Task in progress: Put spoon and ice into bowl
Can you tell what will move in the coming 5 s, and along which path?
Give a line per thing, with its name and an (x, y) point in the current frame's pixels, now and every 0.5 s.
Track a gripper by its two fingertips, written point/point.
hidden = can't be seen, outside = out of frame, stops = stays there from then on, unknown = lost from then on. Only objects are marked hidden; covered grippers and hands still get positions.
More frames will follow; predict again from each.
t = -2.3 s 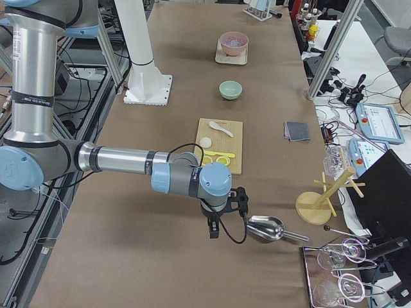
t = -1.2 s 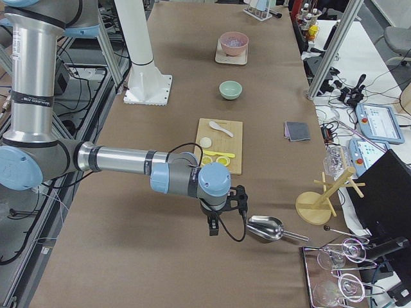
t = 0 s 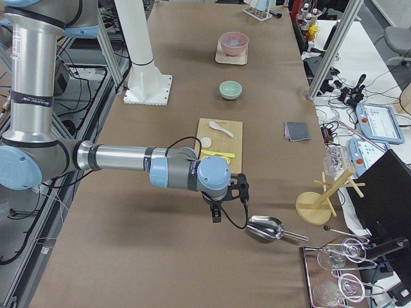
left gripper: (216, 223)/(217, 219) (217, 216)/(218, 212) (220, 199)/(220, 195) (225, 165)/(225, 162) (226, 143)/(226, 141) (222, 140)/(223, 137) (218, 136)/(220, 133) (218, 134)/(220, 131) (218, 131)/(220, 129) (219, 126)/(221, 124) (226, 108)/(227, 106)
right gripper: outside outside outside outside (236, 11)/(238, 11) (239, 16)/(241, 16) (241, 21)/(244, 21) stops

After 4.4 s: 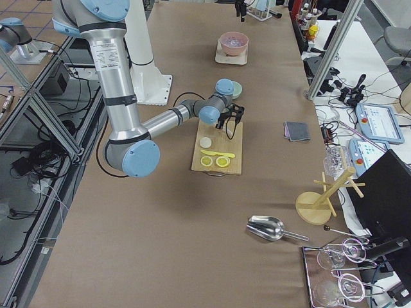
white spoon: hidden hidden (238, 87) (236, 89) (232, 92) (232, 94) (232, 94) hidden hidden hidden hidden
left gripper: (218, 129)/(220, 127) (225, 111)/(226, 109) (231, 93)/(233, 92) (232, 87)/(234, 85) (229, 90)/(231, 89) (229, 95)/(230, 92) (229, 100)/(230, 97) (230, 106)/(231, 104) (231, 110)/(233, 108) (233, 112)/(234, 109) (235, 114)/(236, 111)
right gripper: (241, 22)/(244, 22) (242, 22)/(244, 22) (242, 22)/(244, 22) (242, 23)/(244, 23) (241, 27)/(243, 27) (238, 34)/(240, 34) (236, 39)/(238, 39) (234, 42)/(236, 42) (234, 42)/(237, 42) (236, 41)/(238, 41) (237, 40)/(240, 40)

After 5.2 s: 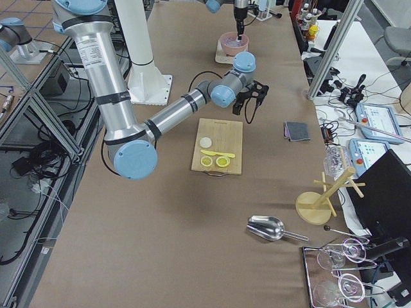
clear ice cube: (240, 40) (239, 51) hidden hidden hidden (230, 92) stops
left gripper: (236, 115)/(237, 112) (236, 121)/(238, 119) (235, 125)/(237, 122) (234, 128)/(236, 125) (236, 154)/(237, 151) (238, 180)/(239, 177) (235, 192)/(235, 189) (230, 200)/(230, 196) stops
right gripper: (238, 40)/(241, 40) (238, 51)/(240, 51) (236, 59)/(239, 59) (234, 67)/(237, 67) (234, 41)/(236, 41) (234, 13)/(236, 13) outside outside outside outside outside

